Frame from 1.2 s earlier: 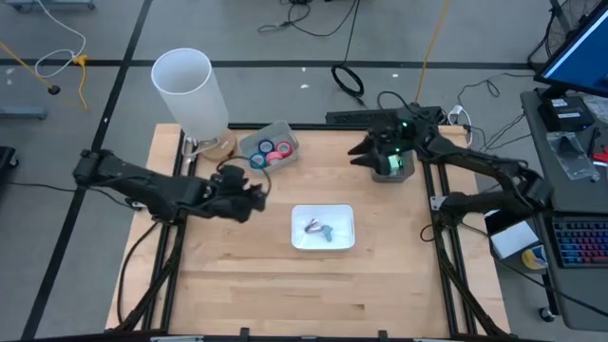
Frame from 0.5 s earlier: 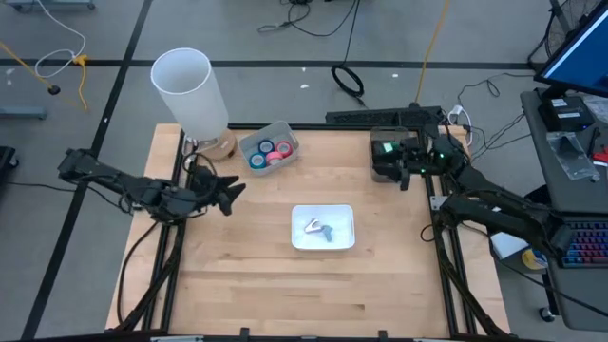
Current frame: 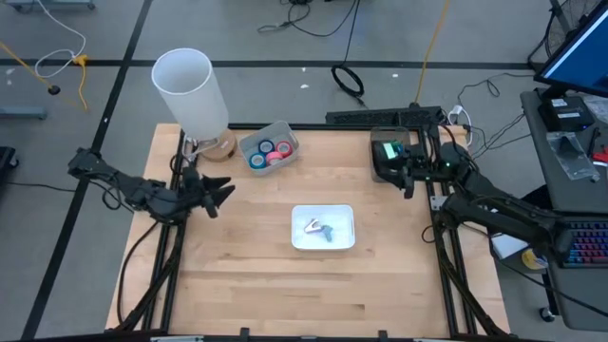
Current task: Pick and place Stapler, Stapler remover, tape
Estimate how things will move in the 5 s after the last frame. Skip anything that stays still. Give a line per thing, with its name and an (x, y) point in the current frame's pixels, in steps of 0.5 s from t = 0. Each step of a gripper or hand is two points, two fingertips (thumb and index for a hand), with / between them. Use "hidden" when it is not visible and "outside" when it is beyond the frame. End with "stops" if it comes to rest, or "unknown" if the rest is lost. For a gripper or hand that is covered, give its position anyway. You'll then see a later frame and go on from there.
robot's left gripper: (232, 179)/(237, 187) (249, 182)/(253, 192) (236, 170)/(239, 181) (236, 183)/(238, 194) (237, 187)/(239, 198) (237, 187)/(239, 198) (237, 188)/(239, 200) (235, 192)/(236, 206) (235, 198)/(234, 211) stops
robot's right gripper: (377, 172)/(378, 163) (376, 174)/(376, 164) (378, 178)/(377, 168) (381, 177)/(382, 167) (383, 169)/(388, 162) (377, 190)/(378, 180) (376, 191)/(378, 181) (383, 191)/(384, 181) stops

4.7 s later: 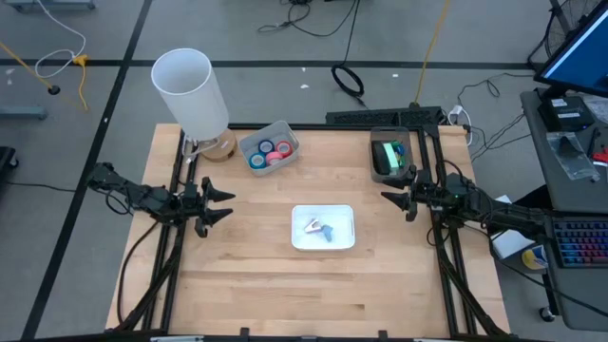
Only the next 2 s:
human hand: outside outside outside (605, 332)/(598, 327) (570, 291)/(544, 294)

